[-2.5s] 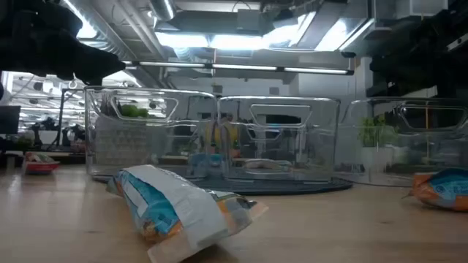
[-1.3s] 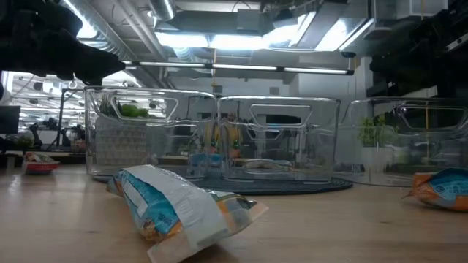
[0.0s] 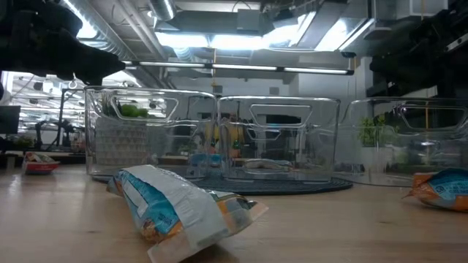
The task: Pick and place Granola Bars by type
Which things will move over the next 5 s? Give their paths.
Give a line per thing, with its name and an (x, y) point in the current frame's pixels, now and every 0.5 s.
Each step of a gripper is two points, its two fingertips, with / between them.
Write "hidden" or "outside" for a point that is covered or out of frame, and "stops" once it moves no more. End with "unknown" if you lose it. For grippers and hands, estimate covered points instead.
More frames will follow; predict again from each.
robot's left gripper: (124, 67)/(117, 62) (124, 66)/(117, 61) (127, 66)/(122, 55) (117, 22)/(115, 11) outside (73, 54)/(73, 45) (44, 103)/(44, 99) (49, 124)/(57, 112) (33, 143)/(51, 137) (26, 160)/(46, 160) (26, 170)/(41, 172)

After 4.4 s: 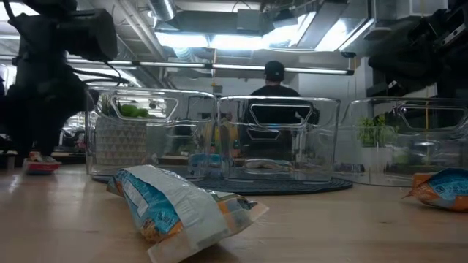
red and blue granola bar: (42, 164) (46, 165) (38, 164) (65, 115) (93, 67) (148, 31) (175, 35) (178, 64) (174, 100) (165, 134) (165, 150)
robot's left gripper: (23, 157)/(43, 156) (25, 170)/(43, 172) (33, 165)/(36, 165) (57, 110)/(59, 111) (94, 70)/(95, 69) (160, 29)/(161, 27) (180, 35)/(181, 33) (187, 69)/(187, 67) (178, 109)/(177, 108) (168, 136)/(168, 135) (167, 151)/(167, 150)

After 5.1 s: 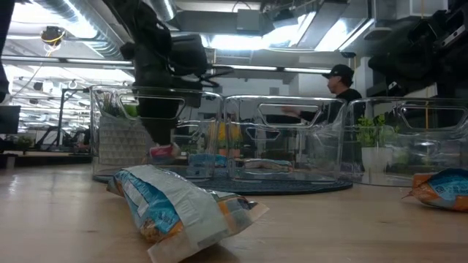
red and blue granola bar: (165, 153) (161, 161) (167, 162) stops
robot's left gripper: (165, 157)/(164, 156) (162, 165)/(162, 164) (176, 154)/(175, 149) (178, 137)/(177, 132) (198, 67)/(196, 58) (142, 17)/outside outside outside outside outside outside

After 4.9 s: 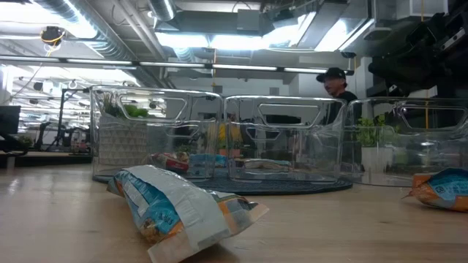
red and blue granola bar: hidden hidden hidden hidden hidden hidden hidden hidden (190, 26) (194, 54) (185, 94)
robot's left gripper: outside outside outside outside outside outside outside outside (191, 24)/(191, 23) (198, 58)/(198, 58) (191, 94)/(191, 94)

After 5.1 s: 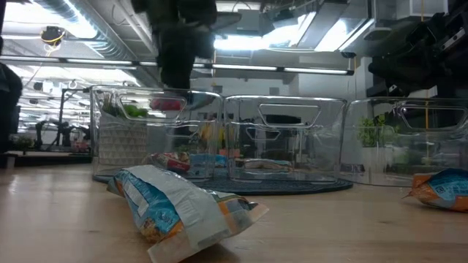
red and blue granola bar: (182, 102) (175, 133) (173, 137) (175, 152) (175, 159) stops
robot's left gripper: (187, 103)/(187, 103) (179, 134)/(179, 134) (177, 137)/(178, 137) (177, 138)/(178, 136) (179, 127)/(179, 123) (204, 28)/(201, 19) outside outside outside outside outside

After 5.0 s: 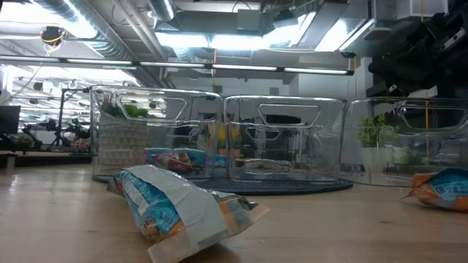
orange and blue granola bar: (183, 210) (183, 210) (183, 210) (185, 207) (165, 207) (208, 40) hidden hidden hidden hidden (282, 9)
robot's left gripper: outside (190, 75)/(140, 32) (168, 155)/(86, 141) (160, 202)/(80, 212) (119, 207)/(93, 208) (140, 62)/(136, 59) outside outside outside outside outside

